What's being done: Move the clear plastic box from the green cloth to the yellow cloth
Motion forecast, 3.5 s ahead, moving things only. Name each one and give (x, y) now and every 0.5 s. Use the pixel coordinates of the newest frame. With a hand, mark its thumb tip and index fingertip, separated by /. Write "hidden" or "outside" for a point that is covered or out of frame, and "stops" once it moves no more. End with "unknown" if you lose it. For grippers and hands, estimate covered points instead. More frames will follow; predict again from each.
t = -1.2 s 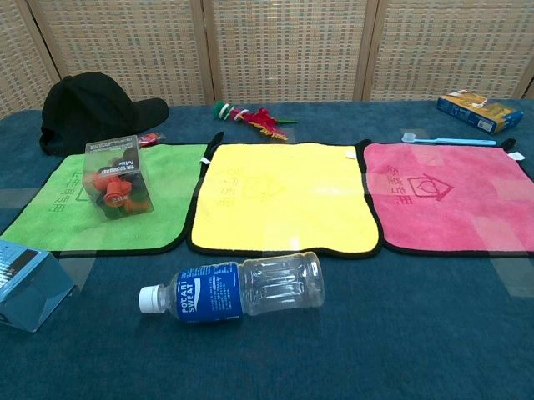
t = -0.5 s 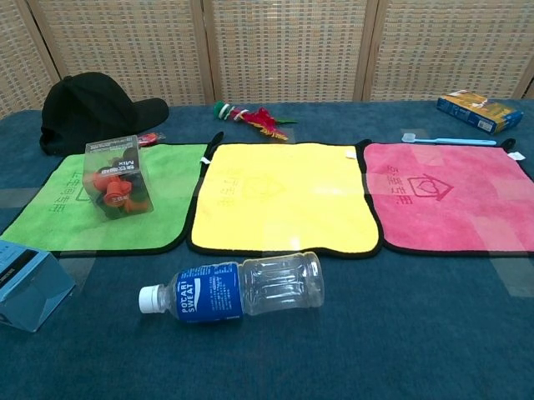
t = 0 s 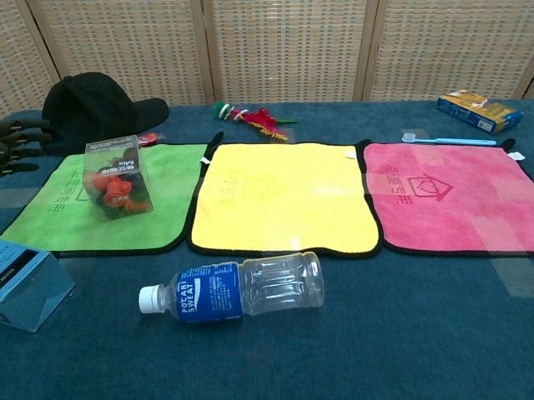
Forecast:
clear plastic box of coffee capsules: (118, 177) (122, 179) (148, 183) (193, 182) (239, 183) (260, 185) stops
black five-fingered robot hand: (24, 139)/(48, 123) (68, 148)/(87, 128) (111, 146)/(129, 128) (162, 140)/(174, 124) (219, 135)/(224, 121) (212, 112)/(220, 92) (106, 85)/(115, 32) (16, 95)/(15, 5)

